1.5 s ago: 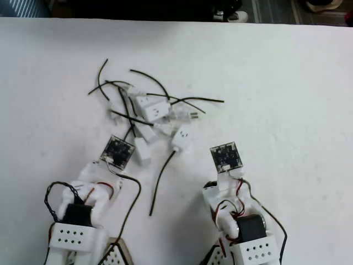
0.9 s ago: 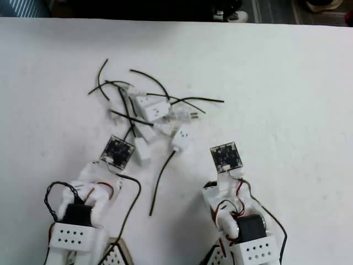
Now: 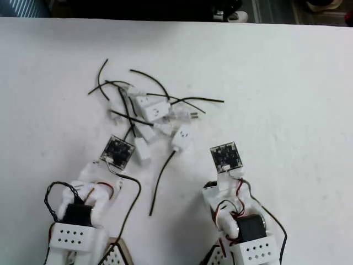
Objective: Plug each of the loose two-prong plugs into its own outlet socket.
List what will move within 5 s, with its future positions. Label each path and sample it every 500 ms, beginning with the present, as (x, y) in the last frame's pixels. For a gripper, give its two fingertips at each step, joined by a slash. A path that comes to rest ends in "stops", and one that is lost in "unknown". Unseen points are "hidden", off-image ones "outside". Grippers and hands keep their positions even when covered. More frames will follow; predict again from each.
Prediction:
white two-prong plug with black cord: (164, 129) (164, 129) (164, 129) (164, 129) (164, 129) (164, 129) hidden hidden (162, 125) (161, 121) (176, 117)
left gripper: (103, 171)/(110, 173) (95, 169)/(102, 172) (88, 168)/(95, 170) (84, 167)/(92, 169) stops
right gripper: (216, 184)/(222, 182) (211, 186)/(217, 183) (206, 188)/(213, 184) (213, 173)/(219, 170) (227, 137)/(236, 134) (185, 133)/(196, 124) (159, 134)/(170, 122) (157, 133)/(167, 121) (158, 131)/(166, 120) (159, 125)/(164, 119) (175, 121)/(180, 114)

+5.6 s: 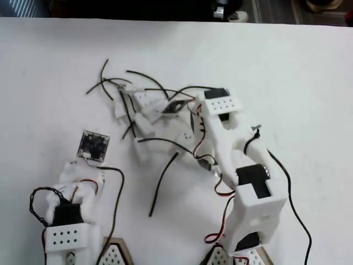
white two-prong plug with black cord: (204, 162) (205, 167) (206, 170) (205, 157) (187, 148) (150, 138) (132, 128) hidden hidden (239, 102) (258, 102)
left gripper: (84, 167)/(92, 169) (84, 167)/(92, 169) (84, 167)/(92, 169) (82, 161)/(90, 162) (78, 144)/(90, 144) (90, 125)/(107, 125) (118, 127)/(132, 131) (128, 128)/(139, 135) (141, 128)/(152, 137) (154, 128)/(166, 140) (173, 134)/(186, 148)
right gripper: (202, 166)/(207, 160) (203, 171)/(208, 165) (204, 174)/(210, 167) (202, 161)/(209, 155) (184, 151)/(191, 146) (147, 142)/(154, 136) (133, 136)/(139, 130) (151, 135)/(157, 131) (190, 119)/(195, 120) (228, 103)/(233, 109) (255, 99)/(259, 107)

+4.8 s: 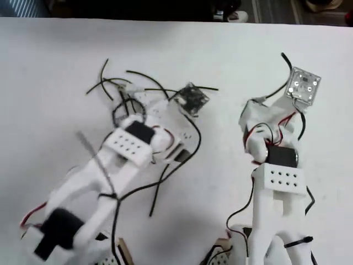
white two-prong plug with black cord: (256, 102) (259, 102) (259, 102) (259, 102) (257, 102) (256, 102) (255, 102) (255, 102) (250, 103) (228, 112) (194, 131)
white outlet socket with black cord: (185, 140) (181, 143) (174, 136) hidden hidden hidden (168, 149) (169, 153) (170, 155) stops
left gripper: (172, 130)/(184, 145) (172, 136)/(186, 150) (166, 131)/(180, 143) (165, 133)/(176, 144) (163, 136)/(176, 148) (161, 140)/(176, 151) (162, 143)/(175, 155) (164, 145)/(175, 159) (162, 143)/(170, 157) (139, 123)/(149, 135) (103, 129)/(117, 135)
right gripper: (253, 99)/(257, 107) (256, 99)/(260, 107) (256, 99)/(260, 107) (256, 99)/(260, 107) (255, 99)/(258, 107) (253, 99)/(257, 107) (252, 99)/(256, 107) (252, 99)/(256, 107) (247, 101)/(252, 108) (224, 110)/(230, 116) (190, 131)/(197, 134)

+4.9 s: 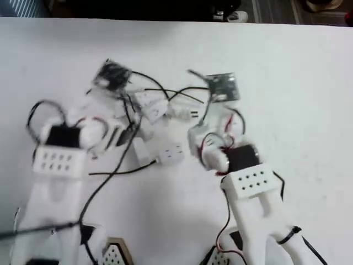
white two-prong plug with black cord: (198, 128) (176, 143) (176, 145) (177, 146) (179, 149) (187, 141) (205, 133) (212, 131) (210, 134) hidden hidden
white outlet socket with black cord: (170, 155) (170, 155) (170, 155) (170, 155) (170, 155) (180, 148) (199, 140) (206, 138) (205, 139) (200, 141) (192, 145)
left gripper: (109, 124)/(122, 132) (81, 146)/(95, 149) (83, 152)/(97, 155) (84, 154)/(98, 157) stops
right gripper: (194, 128)/(202, 131) (172, 143)/(180, 145) (172, 145)/(180, 147) (173, 146)/(181, 148) (175, 149)/(183, 150) (183, 141)/(190, 143) (202, 133)/(209, 135) (208, 130)/(216, 132) (206, 134)/(215, 135) (200, 139)/(210, 138) (191, 142)/(201, 139)

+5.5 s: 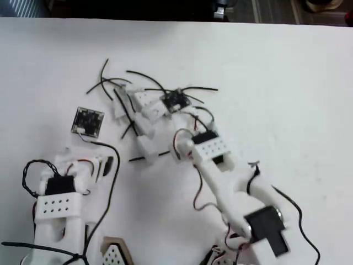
white outlet socket with black cord: (184, 148) (195, 140) (206, 133) (215, 125) (220, 122) (220, 111) (218, 93) (216, 74) hidden hidden (213, 71)
right gripper: (183, 145)/(192, 141) (192, 137)/(202, 135) (201, 128)/(212, 129) (209, 120)/(220, 123) (214, 118)/(226, 121) (215, 109)/(226, 110) (213, 94)/(224, 91) (211, 78)/(222, 72) (207, 81)/(220, 72) (193, 98)/(205, 88) (176, 117)/(186, 105)

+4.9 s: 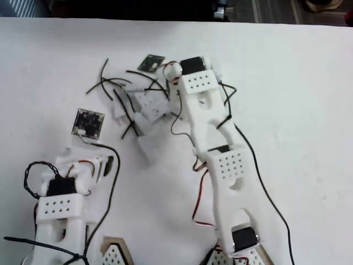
white outlet socket with black cord: (156, 110) (156, 110) (160, 114) (171, 126) (169, 126) (160, 121) (164, 121) stops
white two-prong plug with black cord: (185, 114) hidden hidden hidden hidden (186, 141) (191, 141) (192, 142) (192, 142) (192, 142) hidden
right gripper: (176, 116)/(186, 105) (174, 118)/(183, 107) (179, 125)/(186, 117) (187, 149)/(193, 142) (186, 149)/(191, 142) (187, 143)/(193, 136) (211, 140)/(217, 134) (207, 160)/(213, 153) (202, 160)/(208, 153) (195, 151)/(201, 145) (178, 160)/(184, 154)

